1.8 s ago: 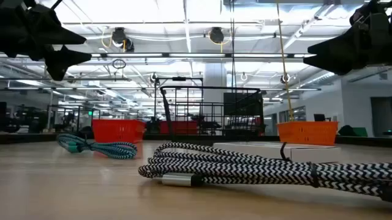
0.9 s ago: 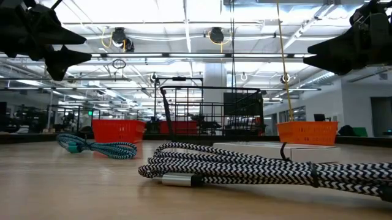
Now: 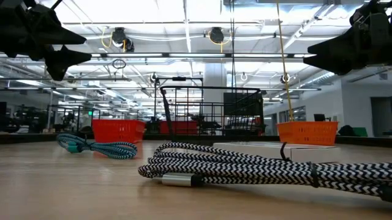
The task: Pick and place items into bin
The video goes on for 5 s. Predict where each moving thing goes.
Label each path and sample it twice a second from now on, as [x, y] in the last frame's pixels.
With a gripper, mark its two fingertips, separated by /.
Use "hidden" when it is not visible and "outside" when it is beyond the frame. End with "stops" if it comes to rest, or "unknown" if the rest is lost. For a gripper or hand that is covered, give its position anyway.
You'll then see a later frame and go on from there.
robot's left gripper: [93, 57]/[86, 42] [93, 57]/[86, 42] [93, 57]/[86, 42] [94, 51]/[87, 33] outside [94, 7]/outside [126, 18]/outside [147, 40]/[156, 10] [199, 63]/[213, 27] [222, 124]/[244, 94] [214, 143]/[235, 123]
robot's right gripper: [310, 61]/[306, 69] [310, 61]/[306, 68] [314, 29]/[306, 59] [313, 16]/[306, 46] [319, 9]/[310, 37] [305, 7]/[300, 38] [289, 12]/[292, 50] [309, 33]/[326, 77] [330, 97]/[357, 136] [318, 105]/[345, 141] [319, 122]/[346, 153]

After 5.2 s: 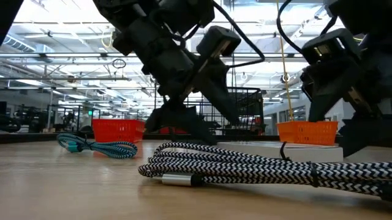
white cardboard box: [279, 152] [277, 152] [274, 152] [264, 143] [252, 131] [254, 126] [260, 122] [263, 120] stops
robot's left gripper: [214, 143]/[235, 123] [212, 147]/[233, 126] [223, 158]/[246, 134] [220, 160]/[243, 137] [221, 159]/[245, 136] [236, 149]/[258, 126] [238, 146]/[258, 125] [234, 149]/[255, 125] [213, 153]/[232, 128] [195, 61]/[196, 58] [183, 52]/[184, 51]
robot's right gripper: [309, 123]/[336, 157] [288, 126]/[318, 162] [272, 115]/[299, 149] [255, 83]/[274, 119] [244, 70]/[258, 105] [244, 53]/[257, 91] [244, 47]/[257, 86] [244, 47]/[258, 86] [244, 47]/[258, 86] [244, 47]/[257, 86] [243, 43]/[255, 82]

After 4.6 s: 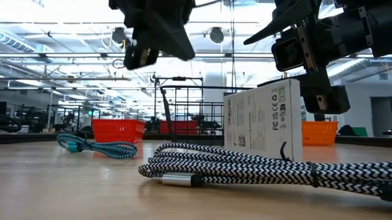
white cardboard box: [263, 120] [263, 120] [263, 120] [263, 120] [263, 120] [263, 120] [263, 120] [255, 120] [262, 98] [292, 70] [304, 68]
robot's left gripper: [191, 57]/[192, 55] [183, 53]/[184, 51] [183, 53]/[184, 52] [180, 56]/[181, 54] [183, 42]/[184, 40] [181, 41]/[182, 39] [181, 41]/[182, 39] [181, 41]/[182, 39] [180, 41]/[181, 39] [181, 40]/[182, 39] [184, 37]/[185, 35]
robot's right gripper: [244, 46]/[257, 85] [243, 43]/[255, 83] [233, 4]/[239, 45] outside/[228, 14] [245, 30]/[262, 56] [248, 57]/[266, 80] [242, 83]/[261, 103] [247, 99]/[255, 106] [260, 85]/[263, 88] [298, 52]/[300, 54] [306, 57]/[308, 58]

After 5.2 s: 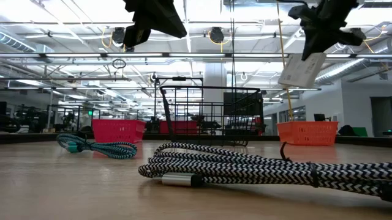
white cardboard box: [302, 71] [301, 94] [300, 108] hidden hidden hidden hidden hidden hidden hidden hidden
robot's left gripper: [184, 37]/[185, 35] [184, 36]/[185, 35] [184, 36]/[185, 34] [185, 36]/[185, 34] [186, 38]/[186, 37] [186, 42]/[187, 40] [186, 42]/[187, 40] [188, 40]/[189, 38] [188, 40]/[189, 38] [193, 34]/[194, 32] [194, 24]/[195, 22]
robot's right gripper: [302, 60]/[304, 61] [301, 86]/[303, 88] [300, 97]/[302, 98] [300, 99]/[308, 104] [289, 84]/[297, 92] [283, 76]/[290, 86] [277, 50]/[281, 64] [295, 15]/[300, 30] outside/[340, 3] outside outside

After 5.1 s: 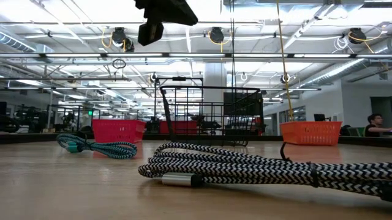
robot's left gripper: [195, 23]/[196, 21] [197, 29]/[198, 27] [197, 29]/[198, 27] [198, 29]/[198, 27] [198, 29]/[198, 27] [198, 29]/[198, 27] [198, 31]/[198, 29] [198, 31]/[199, 29] [198, 31]/[198, 29] [197, 29]/[198, 27] [192, 8]/[193, 6]
robot's right gripper: outside outside outside outside outside outside outside outside outside [376, 127]/outside [247, 51]/[262, 66]

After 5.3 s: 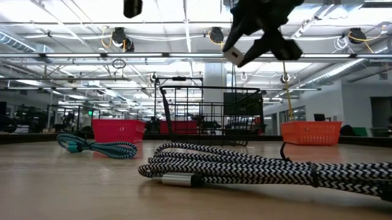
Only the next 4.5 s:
white USB charger: [233, 56] [215, 60] [205, 65] [203, 96] [203, 117] [201, 127] [199, 133] [195, 136] [192, 139] [192, 139]
robot's right gripper: [224, 52]/[235, 64] [205, 58]/[213, 67] [198, 59]/[204, 67] [195, 95]/[202, 100] [205, 120]/[212, 124] [199, 128]/[205, 132] [193, 122]/[200, 128] [186, 93]/[198, 107] outside/[182, 10] outside

